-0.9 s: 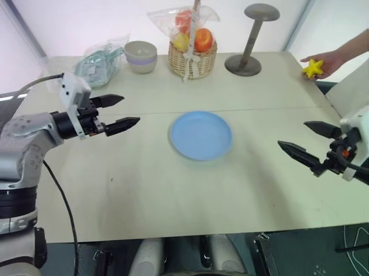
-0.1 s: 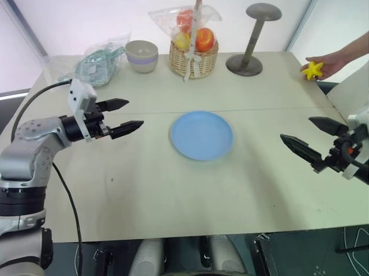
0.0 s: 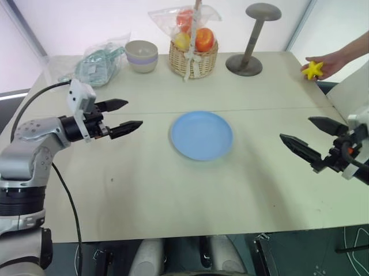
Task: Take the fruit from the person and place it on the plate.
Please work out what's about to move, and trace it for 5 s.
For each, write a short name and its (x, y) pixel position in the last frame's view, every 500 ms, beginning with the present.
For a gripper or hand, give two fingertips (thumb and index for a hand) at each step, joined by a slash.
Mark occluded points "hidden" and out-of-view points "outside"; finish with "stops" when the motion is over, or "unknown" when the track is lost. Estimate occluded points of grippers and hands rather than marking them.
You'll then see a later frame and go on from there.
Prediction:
yellow star fruit: (313, 70) (287, 44) (201, 33) (172, 39) (165, 45) (164, 50) (162, 48) (162, 45) (162, 44) (162, 43) (176, 67)
left gripper: (128, 102)/(143, 122) (128, 99)/(143, 120) (137, 83)/(157, 99) (141, 65)/(168, 75) (145, 55)/(173, 62) (149, 53)/(176, 60) (149, 46)/(178, 54) (149, 43)/(179, 52) (151, 39)/(171, 47) (151, 38)/(169, 45) (165, 59)/(180, 68)
right gripper: (308, 118)/(280, 135) (307, 120)/(278, 136) (298, 99)/(267, 113) (287, 98)/(256, 110) (287, 99)/(255, 111) (290, 100)/(258, 111) (292, 100)/(260, 111) stops
human hand: (306, 59)/(301, 70) (275, 36)/(272, 45) (191, 13)/(188, 25) (165, 19)/(164, 26) (160, 26)/(155, 31) (158, 32)/(153, 38) (156, 28)/(151, 36) (157, 23)/(150, 34) (156, 22)/(150, 34) (214, 18)/(213, 33) (312, 71)/(311, 79)

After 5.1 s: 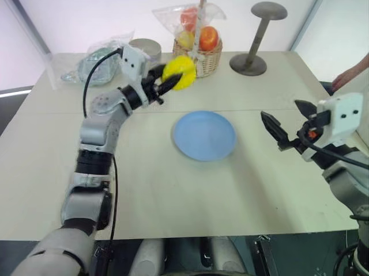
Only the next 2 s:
yellow star fruit: (179, 72) (191, 121) (195, 136) (198, 143) (198, 145)
left gripper: (169, 64)/(183, 74) (186, 108)/(191, 122) (192, 123)/(195, 137) (197, 119)/(200, 141) (171, 101)/(175, 126)
right gripper: (295, 101)/(261, 112) (255, 129)/(233, 150) (250, 135)/(229, 155) (250, 136)/(229, 155) (258, 142)/(239, 163)
human hand: (333, 85)/(332, 91) (336, 93)/(336, 98) (334, 94)/(336, 99) (333, 95)/(335, 100) (330, 92)/(332, 97)

